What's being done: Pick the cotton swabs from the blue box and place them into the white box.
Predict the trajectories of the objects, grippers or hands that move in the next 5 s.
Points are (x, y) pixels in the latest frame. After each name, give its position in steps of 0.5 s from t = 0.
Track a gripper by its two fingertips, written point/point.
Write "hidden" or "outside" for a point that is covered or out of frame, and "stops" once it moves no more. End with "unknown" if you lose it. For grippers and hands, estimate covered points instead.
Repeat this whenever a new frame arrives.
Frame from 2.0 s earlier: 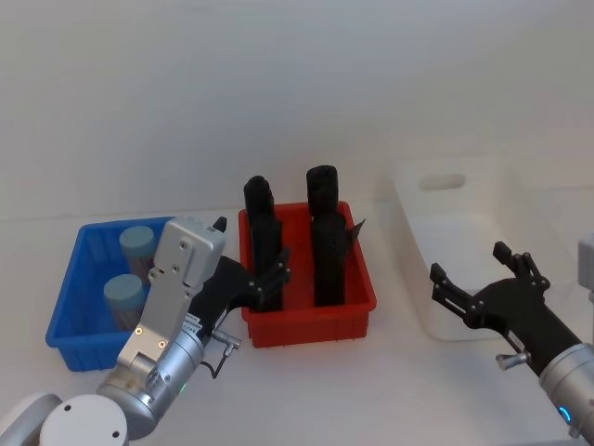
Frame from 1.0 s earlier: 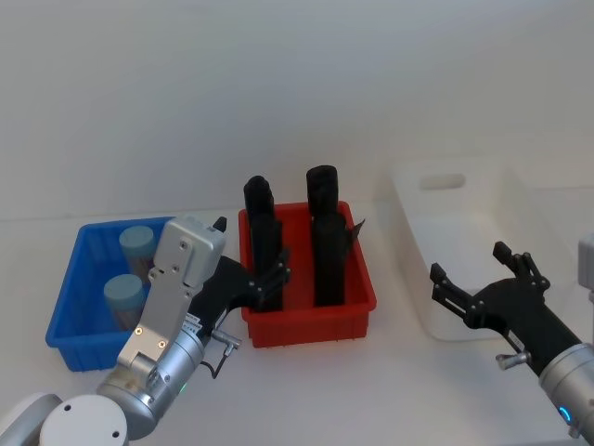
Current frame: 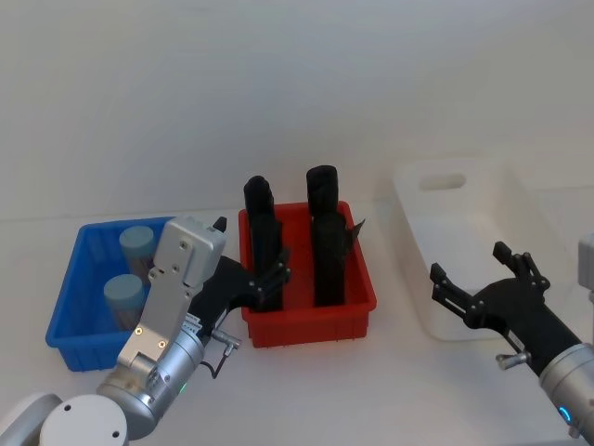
cotton swab jar with blue lid: (126, 302) (126, 302) (126, 302) hidden (126, 302) (126, 302) (126, 302) (126, 302) (131, 295) (146, 264) (179, 249)
robot's left gripper: (222, 226)/(282, 254) (221, 225)/(282, 253) (194, 231)/(254, 251) (146, 247)/(204, 259) (113, 257)/(169, 266) (106, 266)/(161, 274) (96, 278)/(151, 284) (99, 286)/(145, 289) (110, 276)/(145, 279) (125, 240)/(161, 248) (158, 219)/(193, 233)

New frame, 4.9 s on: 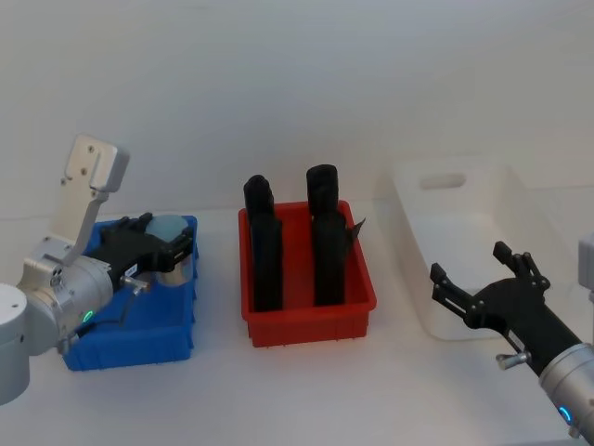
cotton swab jar with blue lid: (171, 250) (213, 246) (255, 254) (267, 255) (274, 257) (275, 257) (277, 257) (277, 257) (277, 257) (276, 256) (276, 251)
robot's left gripper: (150, 223)/(186, 235) (195, 216)/(228, 233) (240, 220)/(270, 239) (256, 221)/(285, 242) (261, 222)/(289, 242) stops
robot's right gripper: (435, 269)/(495, 248) (435, 269)/(495, 248) (435, 269)/(495, 248) (419, 277)/(477, 252) (378, 299)/(430, 263) (326, 324)/(369, 278) (293, 323)/(333, 275) (281, 309)/(320, 263) (268, 294)/(308, 250) (262, 278)/(293, 247) (259, 268)/(286, 243)

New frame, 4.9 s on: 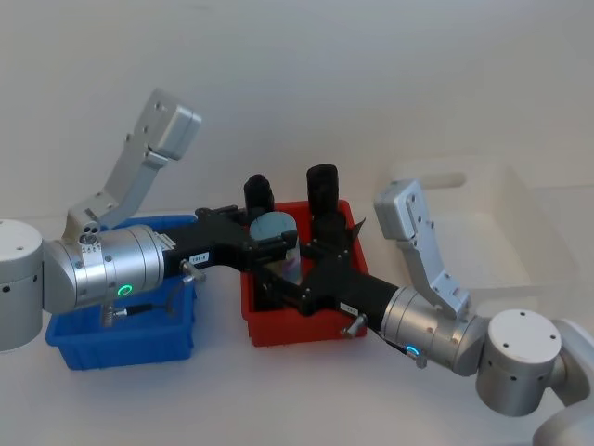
cotton swab jar with blue lid: (276, 253) (279, 246) (312, 237) (369, 223) (436, 208) (462, 202) (460, 223) (477, 289) (492, 305) stops
robot's left gripper: (262, 221)/(290, 242) (255, 217)/(298, 249) (254, 217)/(298, 249) (254, 217)/(298, 249) (254, 217)/(298, 249) (254, 217)/(298, 249) (254, 217)/(298, 249) (254, 217)/(298, 249) (254, 217)/(298, 249) (254, 217)/(298, 249) (249, 219)/(296, 253)
robot's right gripper: (260, 271)/(286, 245) (260, 264)/(287, 240) (285, 257)/(313, 234) (349, 238)/(380, 221) (421, 221)/(454, 210) (446, 215)/(479, 208) (438, 217)/(470, 210) (427, 217)/(475, 207) (430, 199)/(480, 186) (434, 188)/(485, 174) (435, 207)/(488, 191)

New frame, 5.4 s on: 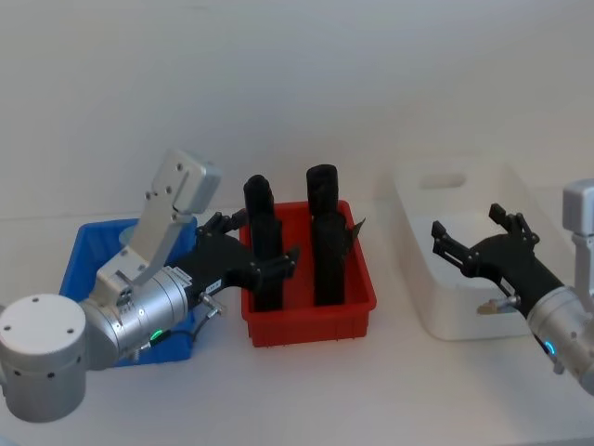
black folded umbrella: (329, 261) (329, 261) (329, 261) (329, 261) (329, 261) (329, 261) (329, 261) (329, 261) (330, 261) (331, 253) (336, 226)
robot's left gripper: (242, 220)/(293, 253) (233, 222)/(289, 253) (223, 225)/(283, 254) stops
robot's right gripper: (436, 227)/(491, 210) (435, 254)/(493, 234) (435, 270)/(495, 248) (435, 269)/(495, 248) (427, 270)/(485, 246) (397, 262)/(450, 235) (361, 252)/(409, 222) (327, 252)/(370, 220) (308, 250)/(343, 223) (311, 238)/(333, 221) (318, 203)/(341, 187)

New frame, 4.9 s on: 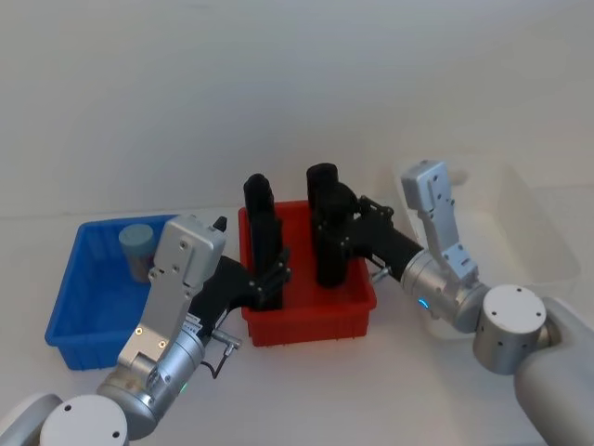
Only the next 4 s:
black folded umbrella: (334, 234) (357, 193) (404, 167) (439, 172) (447, 190) (448, 207) (438, 220) (428, 234) (422, 242)
robot's right gripper: (315, 213)/(338, 197) (337, 166)/(363, 151) (394, 139)/(424, 126) (436, 144)/(467, 133) (442, 164)/(472, 154) (428, 184)/(467, 170) (422, 188)/(475, 170) stops

